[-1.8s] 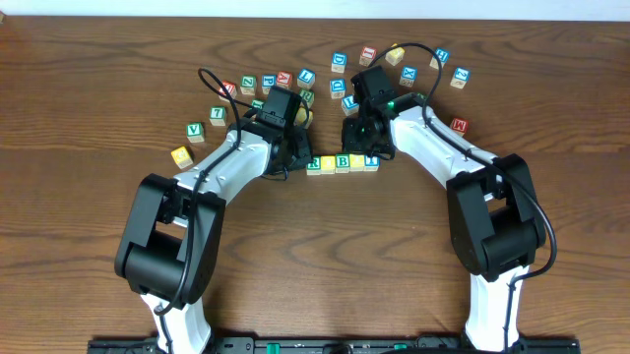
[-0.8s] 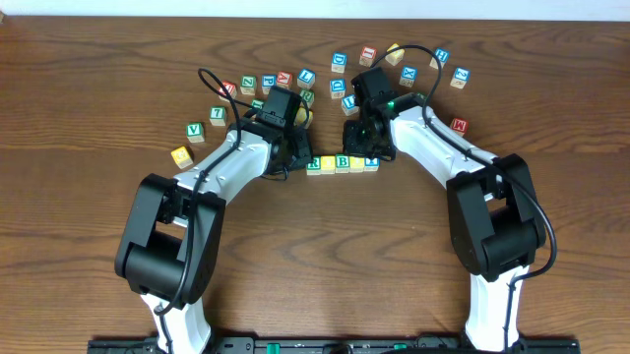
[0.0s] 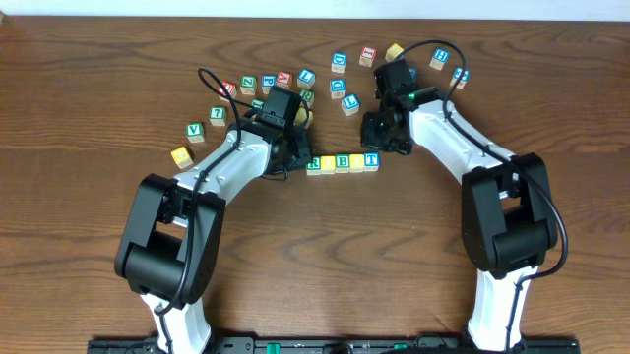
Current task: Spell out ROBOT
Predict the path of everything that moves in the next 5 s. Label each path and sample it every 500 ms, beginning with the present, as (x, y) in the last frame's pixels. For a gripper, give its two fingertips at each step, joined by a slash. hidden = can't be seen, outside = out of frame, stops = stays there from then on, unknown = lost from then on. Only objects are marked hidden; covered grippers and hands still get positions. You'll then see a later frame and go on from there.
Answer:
robot's right gripper: (370, 141)/(372, 142) (367, 144)/(368, 144) (368, 146)/(369, 146) (366, 147)/(368, 147) (364, 147)/(366, 148) (384, 131)/(395, 132) (399, 148)/(409, 150) (395, 161)/(404, 162) (393, 161)/(402, 162) (390, 160)/(396, 161) (384, 160)/(390, 161)

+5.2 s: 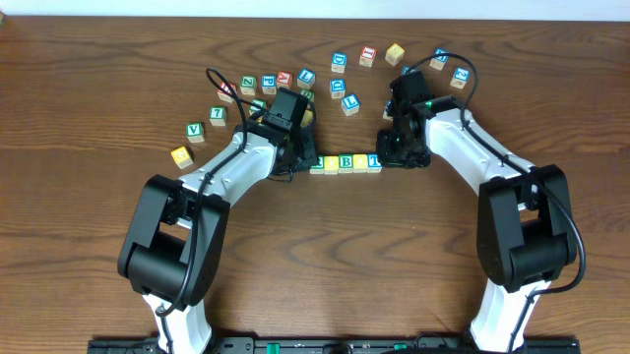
robot's left gripper: (306, 159)/(308, 159) (306, 159)/(308, 159) (306, 159)/(308, 159) (285, 166)/(287, 166) (209, 135)/(230, 126) (191, 142)/(235, 122) stops
robot's right gripper: (384, 160)/(390, 161) (385, 160)/(392, 161) (388, 158)/(395, 158) (406, 165)/(413, 166) (440, 146)/(464, 151) (459, 153)/(516, 162) (460, 156)/(517, 165) (459, 119)/(518, 117) (455, 171)/(512, 163) (448, 197)/(501, 190) (438, 206)/(488, 199)

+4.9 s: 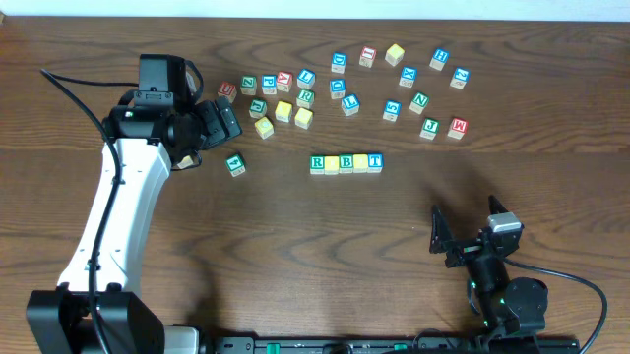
robot's left gripper: (191, 142)/(235, 122) (191, 142)/(235, 122) (191, 142)/(234, 122) (181, 115)/(231, 106) (174, 167)/(226, 167) (174, 196)/(225, 197) (158, 203)/(209, 199) stops

